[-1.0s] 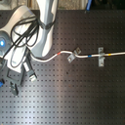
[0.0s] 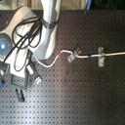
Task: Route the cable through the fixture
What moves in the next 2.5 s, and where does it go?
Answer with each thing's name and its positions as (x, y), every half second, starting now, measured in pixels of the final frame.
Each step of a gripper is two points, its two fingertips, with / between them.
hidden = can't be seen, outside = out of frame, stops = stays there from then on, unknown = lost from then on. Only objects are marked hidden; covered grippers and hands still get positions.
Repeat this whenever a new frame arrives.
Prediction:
robot's right gripper: (32, 55)/(32, 54) (32, 54)/(32, 53) (32, 54)/(32, 53) (33, 53)/(32, 52) (31, 52)/(31, 51) (30, 51)/(30, 50)

